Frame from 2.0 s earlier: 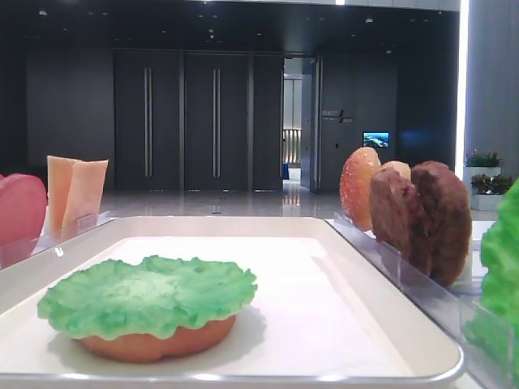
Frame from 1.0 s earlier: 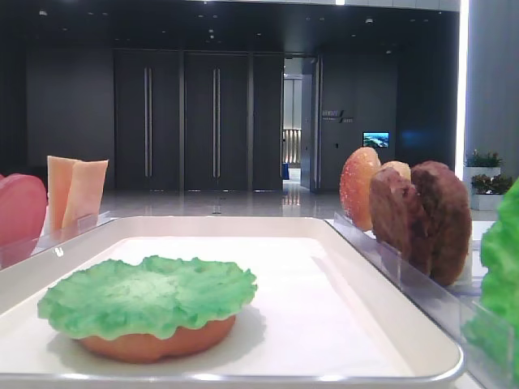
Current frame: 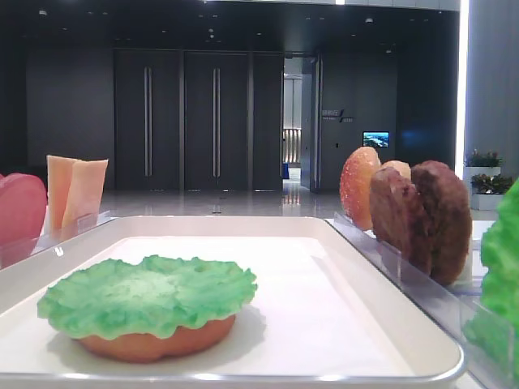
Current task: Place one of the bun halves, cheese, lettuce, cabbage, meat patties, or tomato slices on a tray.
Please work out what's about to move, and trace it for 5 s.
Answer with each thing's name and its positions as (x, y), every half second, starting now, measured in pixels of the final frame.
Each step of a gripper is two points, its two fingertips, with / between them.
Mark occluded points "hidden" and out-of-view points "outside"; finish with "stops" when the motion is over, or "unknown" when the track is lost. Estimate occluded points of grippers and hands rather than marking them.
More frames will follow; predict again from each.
robot's left gripper: outside outside outside outside outside/(53, 102) outside/(39, 132) outside/(41, 163) outside/(58, 191) outside/(57, 206) outside/(39, 219) outside/(14, 216)

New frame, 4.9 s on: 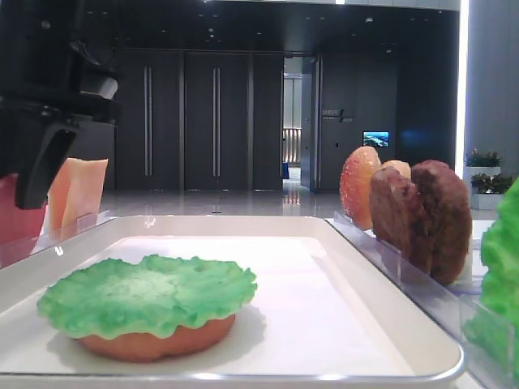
red tomato slice: (15, 220) (26, 201) (38, 183) (53, 160) (80, 118) (112, 126) (141, 155) (157, 190) (164, 213) (167, 221) (165, 233)
robot's left gripper: outside/(21, 217) outside (23, 188)/(28, 189) (36, 146)/(42, 146) (64, 106)/(70, 104) (74, 95)/(81, 91) (123, 136)/(130, 131) (134, 180)/(141, 174) (149, 196)/(155, 190) (149, 210)/(156, 204) (147, 222)/(154, 217)

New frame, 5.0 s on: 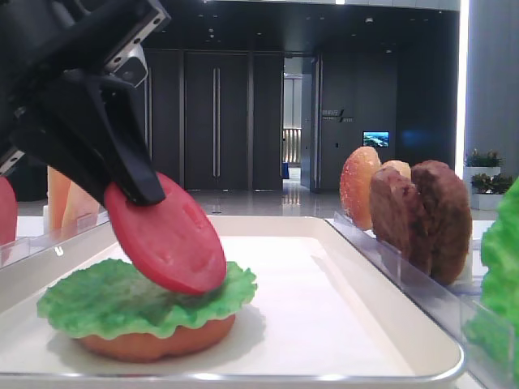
red tomato slice: (165, 233) (165, 234) (169, 241) (169, 252) (153, 271) (148, 288) stops
green lettuce leaf: (147, 296) (147, 296) (153, 297) (161, 298) stops
brown bun half: (154, 329) (154, 329) (159, 329) (168, 331) stops
robot's left gripper: (147, 222)/(154, 217) (148, 224)/(154, 218) (151, 230)/(158, 225) (142, 250)/(169, 228) (84, 274)/(163, 220) (15, 214)/(92, 178) outside outside outside outside outside

